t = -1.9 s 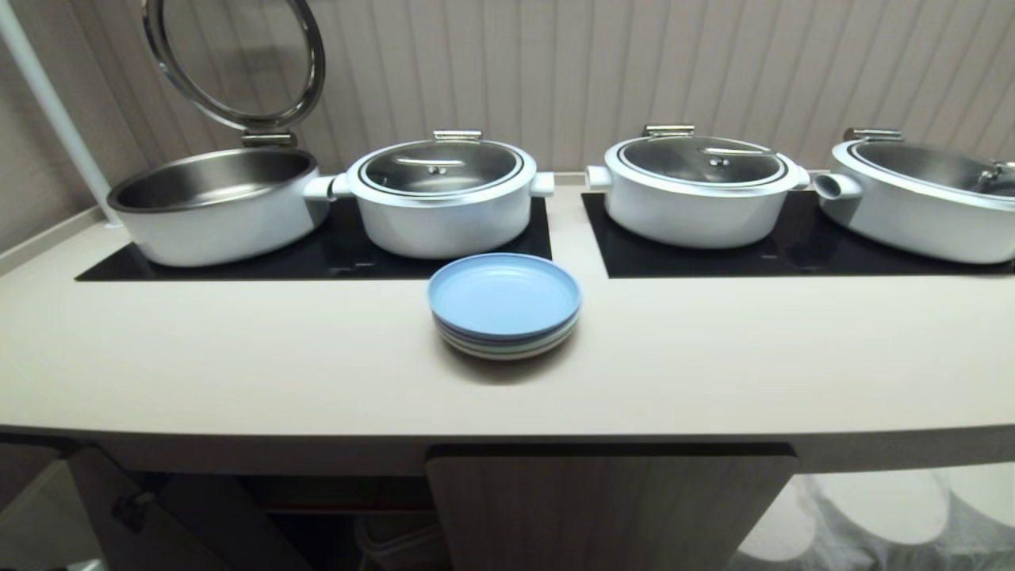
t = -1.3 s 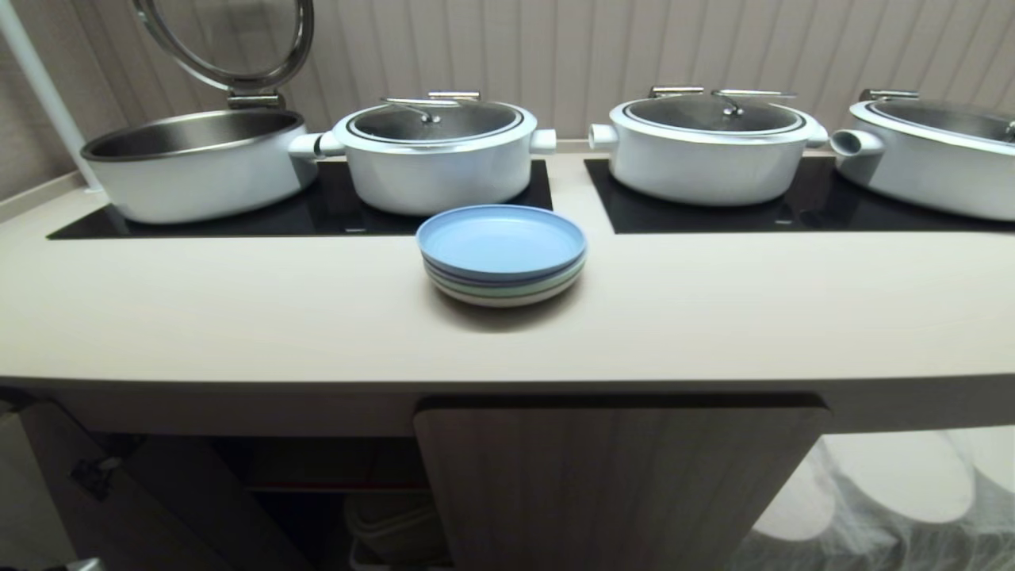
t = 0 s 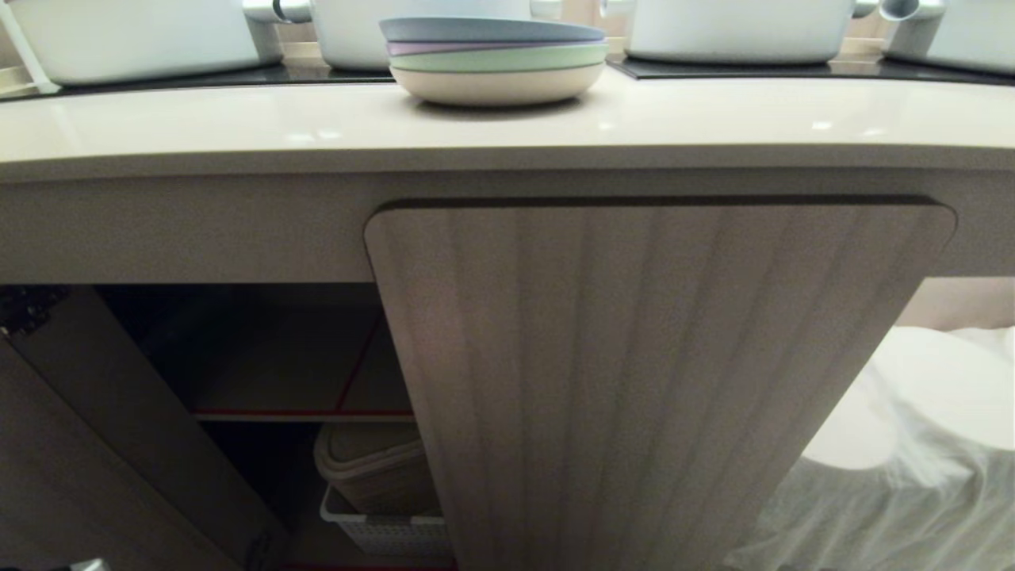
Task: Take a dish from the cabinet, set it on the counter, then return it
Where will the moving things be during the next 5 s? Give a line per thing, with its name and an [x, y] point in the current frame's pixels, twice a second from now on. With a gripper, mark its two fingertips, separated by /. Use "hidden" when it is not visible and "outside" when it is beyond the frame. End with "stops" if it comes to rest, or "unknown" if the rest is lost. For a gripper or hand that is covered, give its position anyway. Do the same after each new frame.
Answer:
pink plate: hidden hidden hidden hidden hidden [340, 566] [337, 564] [330, 562] [314, 559] [297, 550] [280, 538]

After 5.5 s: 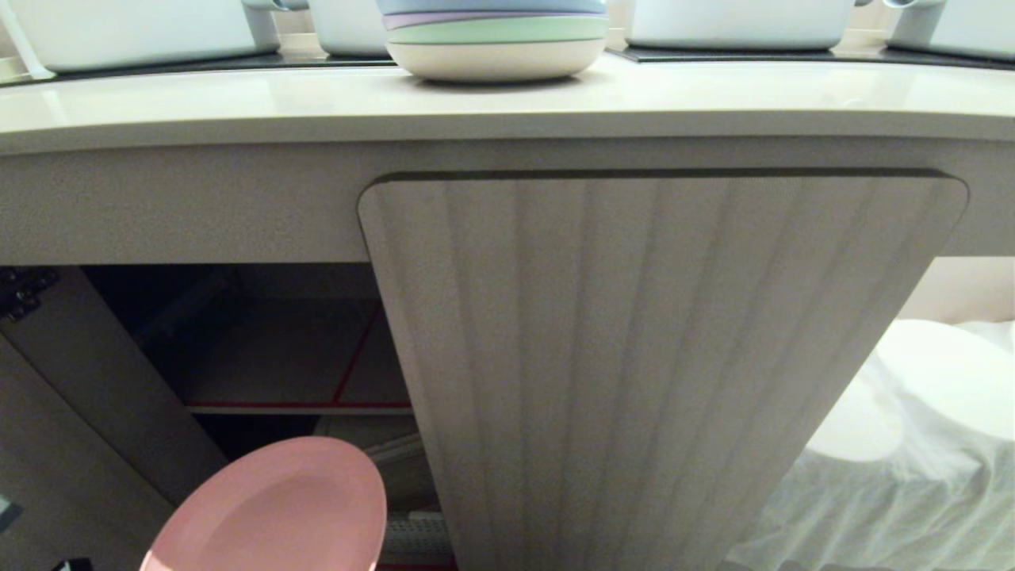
pink plate: [265, 527] [273, 502] [282, 479] [292, 460] [301, 443] [306, 431] [317, 415] [323, 400] [329, 386] [334, 374] [335, 364]
robot's left gripper: outside [153, 569]/[158, 564] [176, 540]/[180, 535] [198, 500]/[202, 497] [212, 485]/[216, 481] [221, 473]/[224, 469] [237, 453]/[241, 450] [246, 445]/[249, 442] [257, 426]/[260, 423] [266, 408]/[269, 406] [266, 408]/[268, 405]

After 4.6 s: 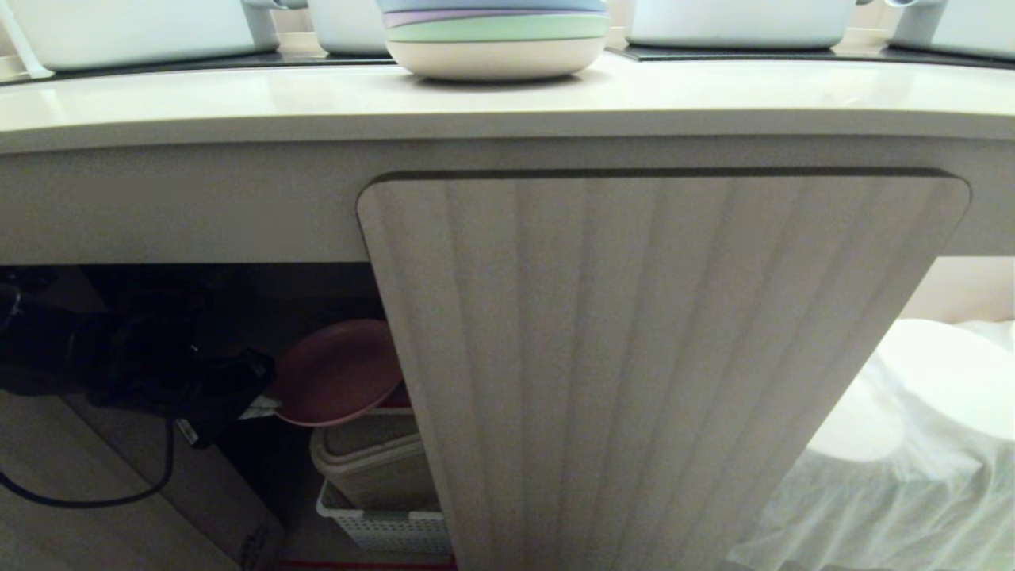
pink plate: [335, 373] [336, 362] stops
robot's left gripper: [267, 408]/[270, 405] [265, 405]/[268, 402] [268, 396]/[270, 393] [267, 393]/[269, 390] [270, 388]/[272, 385] [272, 386]/[274, 383] [275, 390]/[277, 388] [282, 385]/[285, 382] [281, 386]/[283, 383] [279, 390]/[281, 388] [276, 393]/[278, 391]

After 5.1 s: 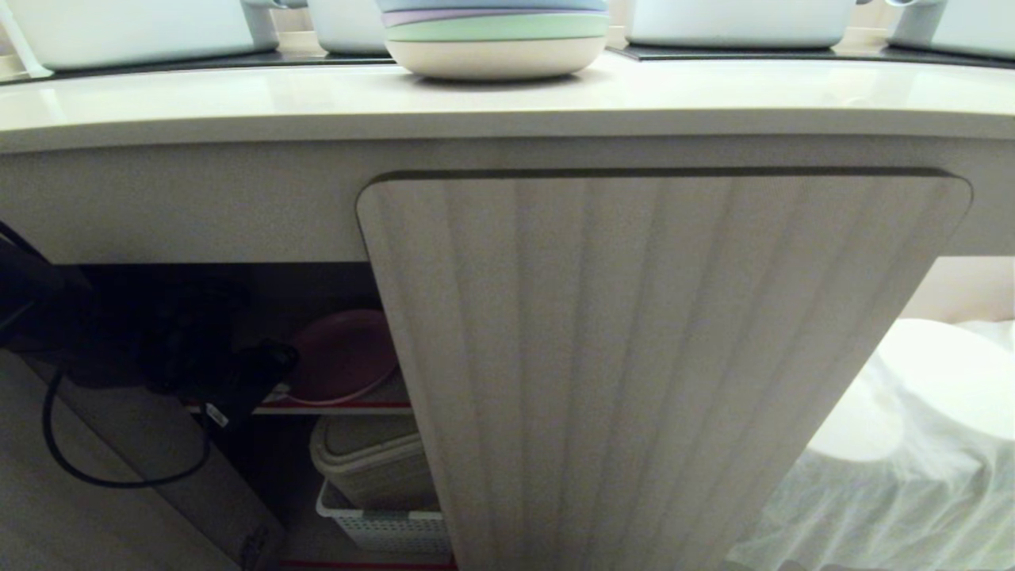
robot's left gripper: [276, 393]/[278, 390] [274, 389]/[276, 387] [276, 388]/[279, 385] [282, 386]/[286, 381] [267, 401]/[299, 365] [258, 404]/[301, 357] [254, 398]/[302, 351] [246, 379]/[299, 338] [246, 382]/[286, 357] [258, 382]/[260, 381] [250, 395]/[252, 394]

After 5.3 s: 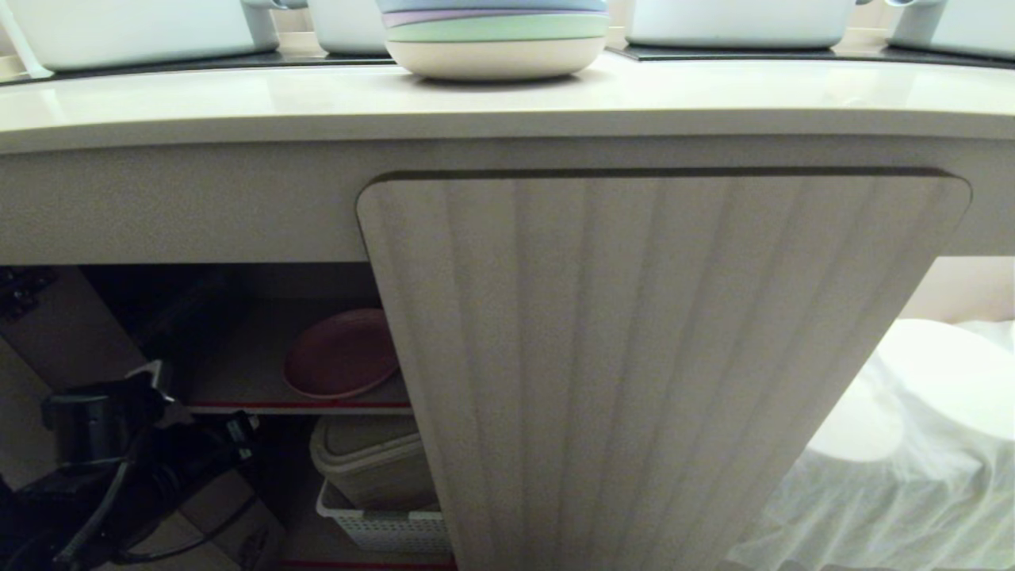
robot's left gripper: [242, 421]/[244, 420] [231, 454]/[233, 454] [186, 497]/[189, 496] [171, 521]/[174, 520] [178, 525]/[182, 524] outside outside outside outside stops

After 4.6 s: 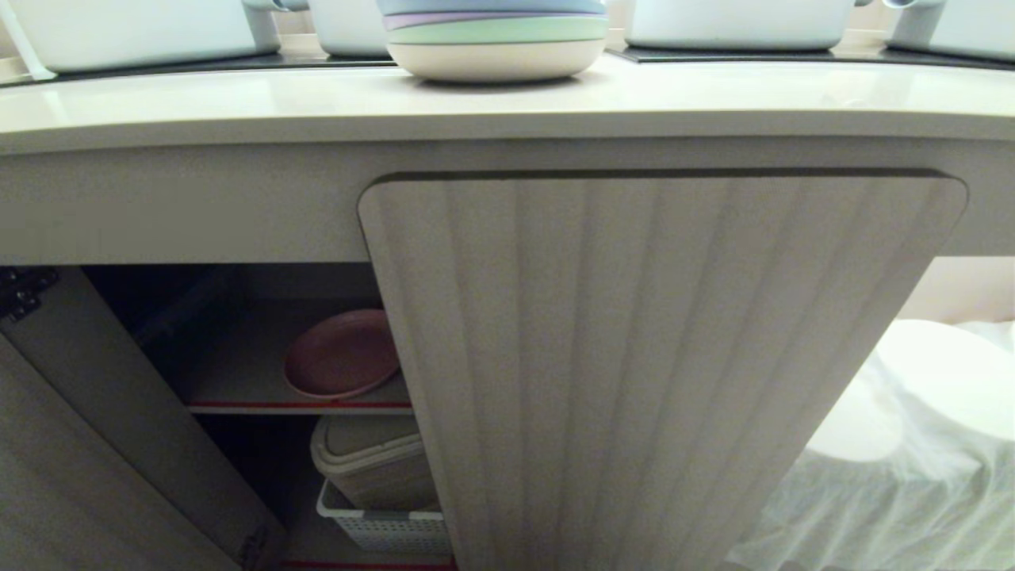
pink plate: [344, 354] [344, 354] [344, 354] [346, 351] [349, 347] [362, 326] [382, 292] [390, 276] stops

